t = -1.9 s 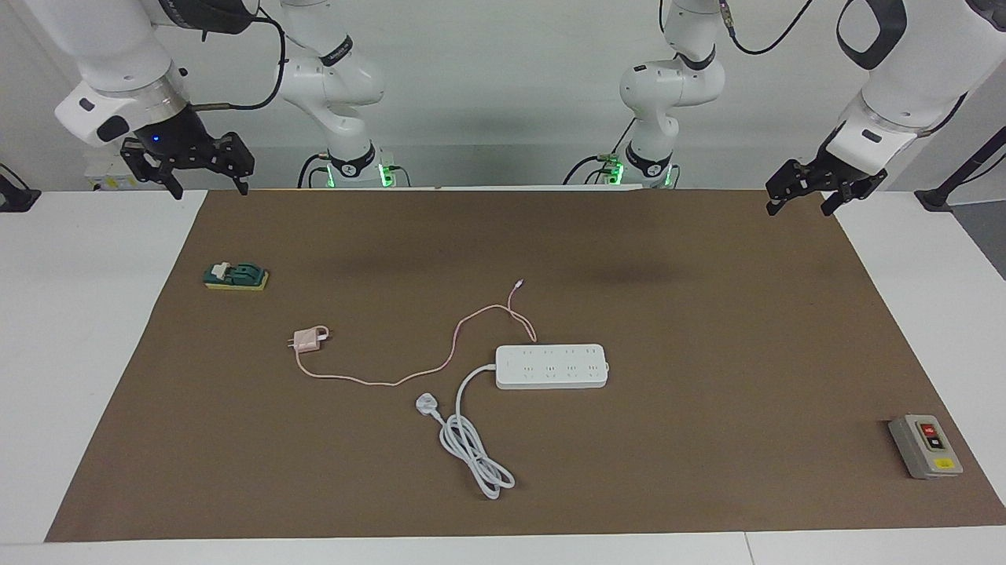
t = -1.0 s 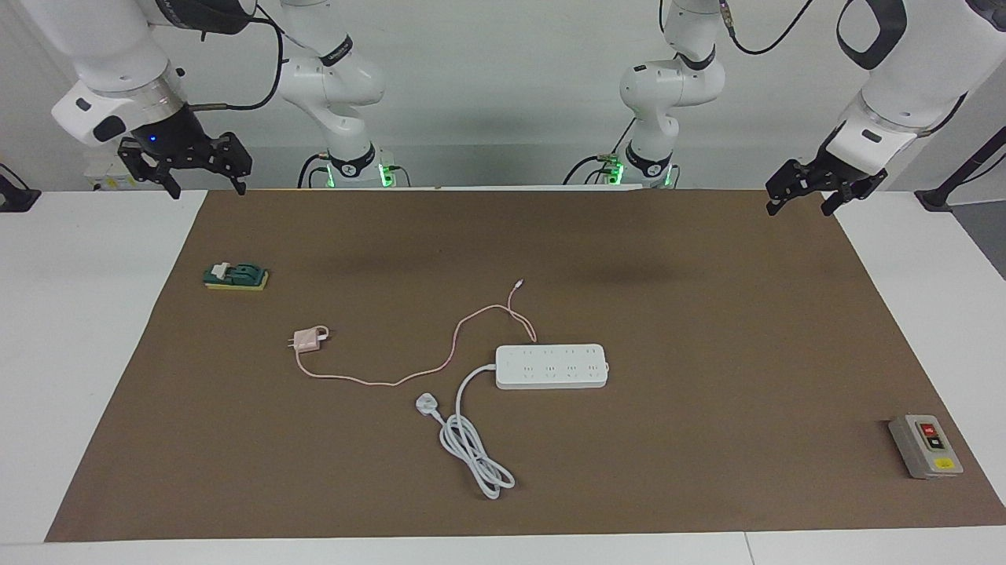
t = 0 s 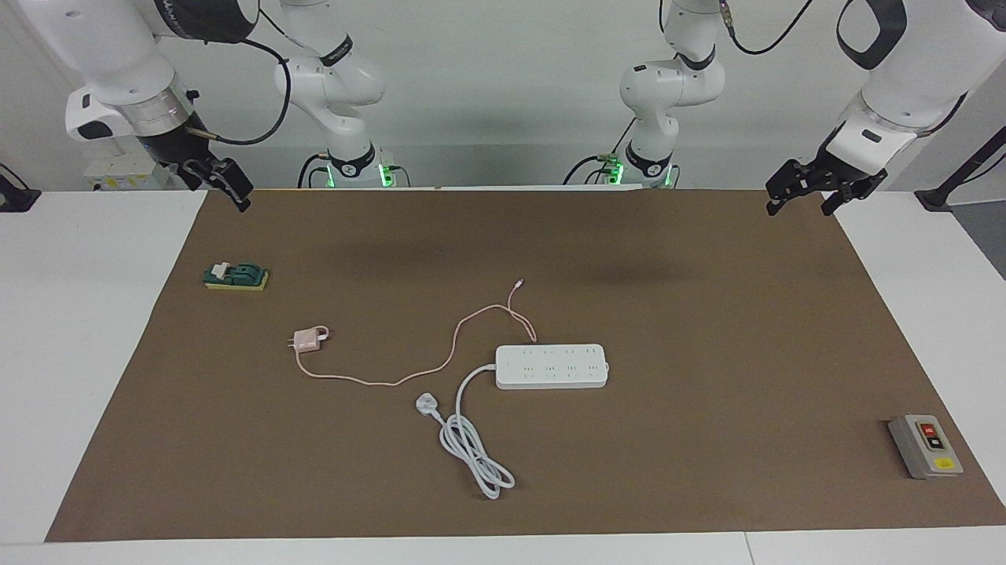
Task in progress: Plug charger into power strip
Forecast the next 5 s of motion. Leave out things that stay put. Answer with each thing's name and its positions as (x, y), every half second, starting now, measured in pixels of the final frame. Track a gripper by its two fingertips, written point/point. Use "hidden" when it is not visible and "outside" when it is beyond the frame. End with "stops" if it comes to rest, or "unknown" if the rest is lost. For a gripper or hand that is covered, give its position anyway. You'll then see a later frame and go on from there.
robot's left gripper: (774, 210)/(825, 210) (774, 210)/(825, 210) (774, 210)/(825, 210) (774, 210)/(825, 210) (774, 210)/(825, 210) (774, 210)/(825, 210) (773, 210)/(824, 210) (777, 196)/(831, 200) (742, 198)/(785, 212) (669, 216)/(681, 237) (595, 243)/(595, 265)
robot's right gripper: (199, 187)/(244, 207) (225, 217)/(247, 246) (237, 256)/(244, 292) (264, 283)/(267, 319) (281, 304)/(282, 340) (289, 318)/(290, 353) (297, 324)/(297, 359) (302, 327)/(303, 361) (308, 329)/(308, 363) (314, 330)/(314, 360) (316, 341)/(316, 359)

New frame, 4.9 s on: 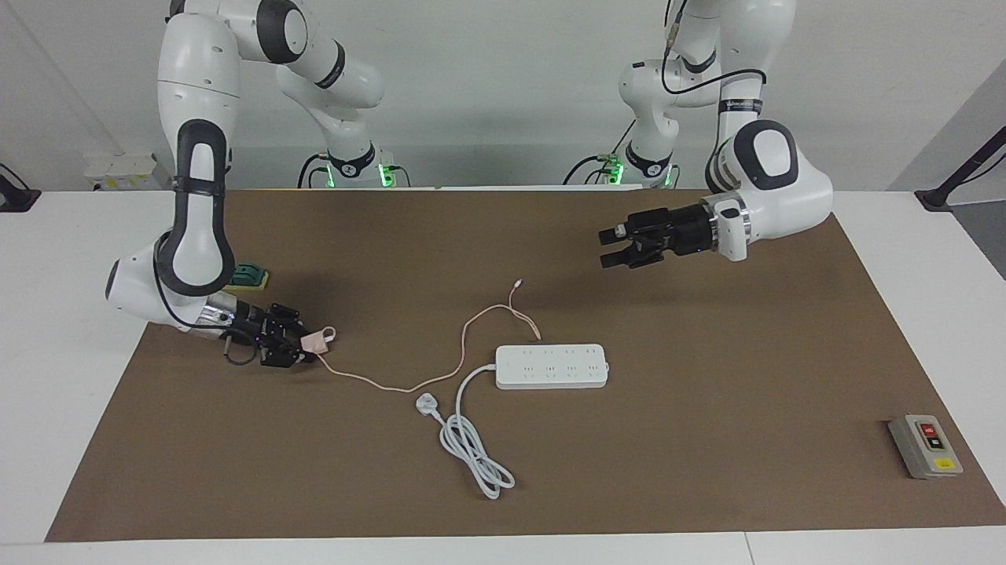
pink charger with cable: (314, 342) (328, 345) (343, 323) (381, 300) (440, 290) (492, 284) (515, 285) stops
robot's left gripper: (606, 240)/(607, 262) (569, 282)/(569, 303) (538, 270)/(533, 299) (535, 268)/(531, 297) (536, 269)/(531, 298) (536, 269)/(531, 298) (532, 265)/(528, 294) (531, 266)/(529, 295) (528, 279)/(530, 309) (525, 284)/(527, 314) (517, 281)/(519, 310)
robot's right gripper: (316, 340)/(316, 359) (328, 342)/(328, 361) (340, 320)/(340, 341) (379, 295)/(379, 317) (439, 283)/(439, 307) (492, 278)/(492, 300) (511, 282)/(512, 304) stops

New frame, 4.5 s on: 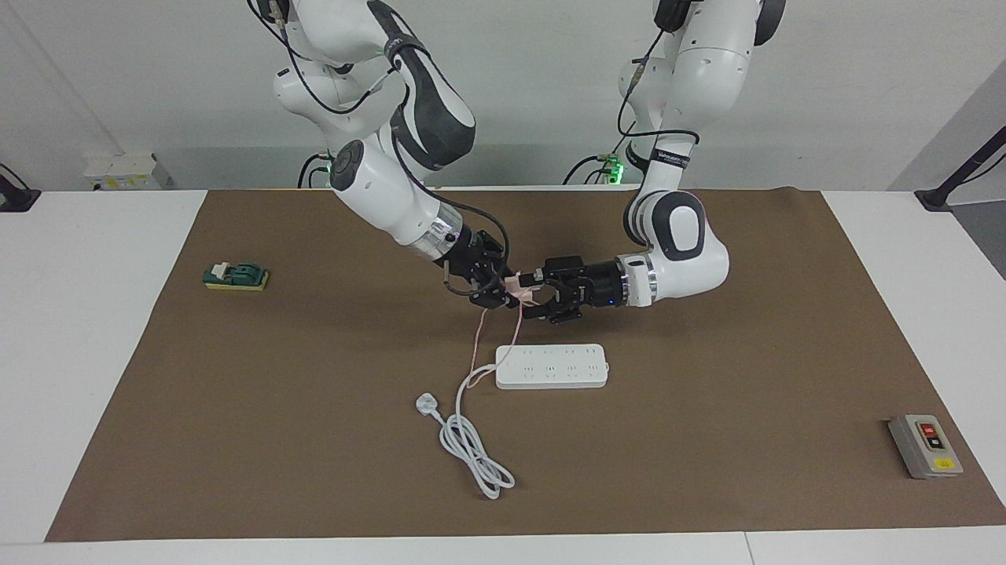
robot's left gripper: (524, 284)/(526, 314) (517, 280)/(519, 310) (517, 279)/(519, 309) (516, 277)/(517, 306) (514, 276)/(514, 302) (511, 278)/(511, 298) (517, 279)/(516, 298) (523, 279)/(522, 298) stops

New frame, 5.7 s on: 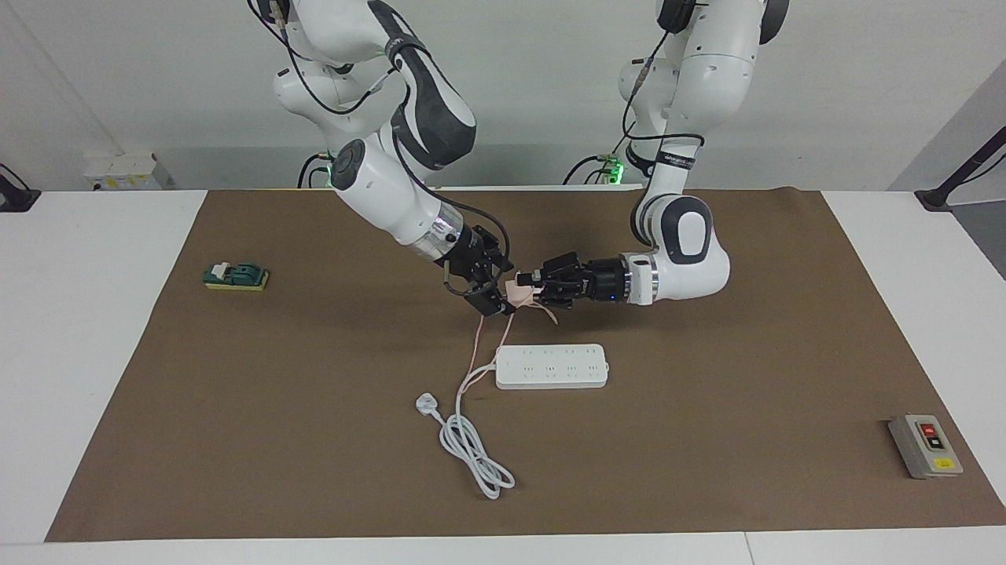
pink charger with cable: (520, 293) (544, 318) (573, 317) (657, 307) (711, 282) (759, 271) (798, 261) (846, 249) (881, 251) (810, 276) (706, 286)
robot's left gripper: (521, 283)/(520, 293) (543, 307)/(544, 317) (569, 307)/(571, 315) (658, 301)/(665, 307) (706, 271)/(718, 274) (749, 265)/(762, 266) (787, 253)/(801, 253) (840, 239)/(855, 237) (878, 245)/(887, 237) (813, 275)/(812, 262) (700, 290)/(696, 276)
robot's right gripper: (510, 271)/(512, 311) (496, 274)/(497, 315) (421, 267)/(423, 306) (326, 259)/(351, 284) (247, 249)/(295, 255) (214, 209)/(270, 206) (200, 203)/(257, 200) (189, 196)/(249, 196) (196, 193)/(255, 191) stops

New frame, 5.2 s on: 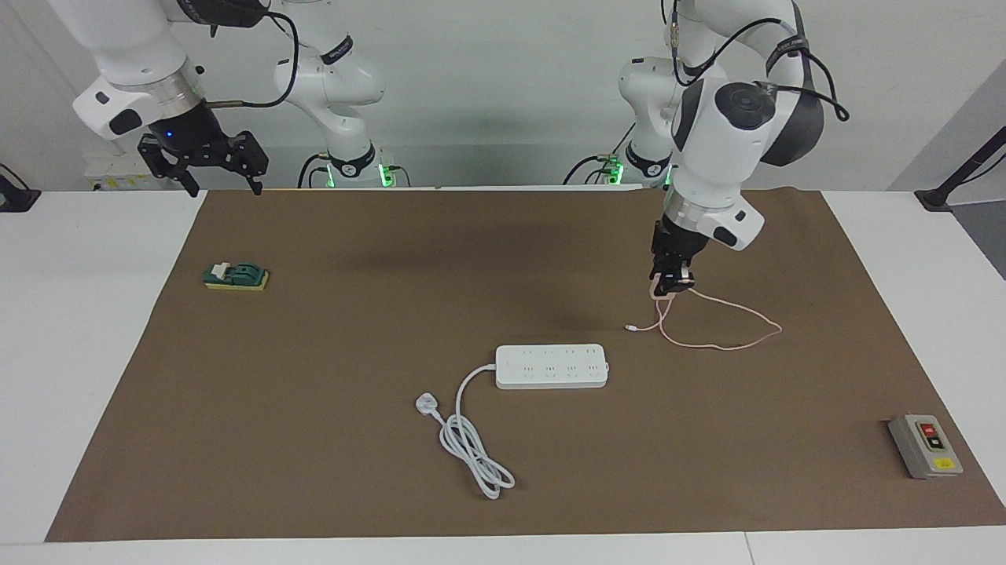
pink charger with cable: (662, 289) (618, 303) (604, 326) (602, 345) (598, 348) stops
robot's left gripper: (663, 293)/(658, 280) (616, 308)/(613, 294) (598, 340)/(594, 326) (603, 352)/(598, 339) (600, 355)/(594, 342) (597, 356)/(592, 342) (596, 356)/(590, 343) stops

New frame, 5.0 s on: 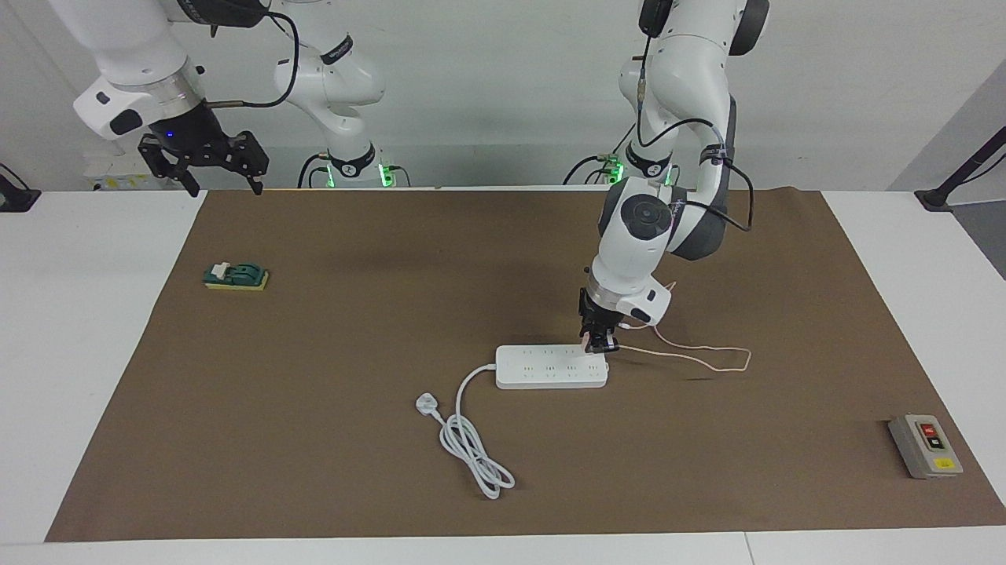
robot's left gripper: (591, 350)/(586, 338) (590, 350)/(585, 337) (589, 350)/(585, 337) (587, 351)/(584, 338) (587, 351)/(584, 338) (587, 351)/(586, 339) (587, 352)/(585, 339) (588, 352)/(586, 336) (608, 350)/(604, 311) (628, 330)/(626, 291) (683, 322)/(690, 285)

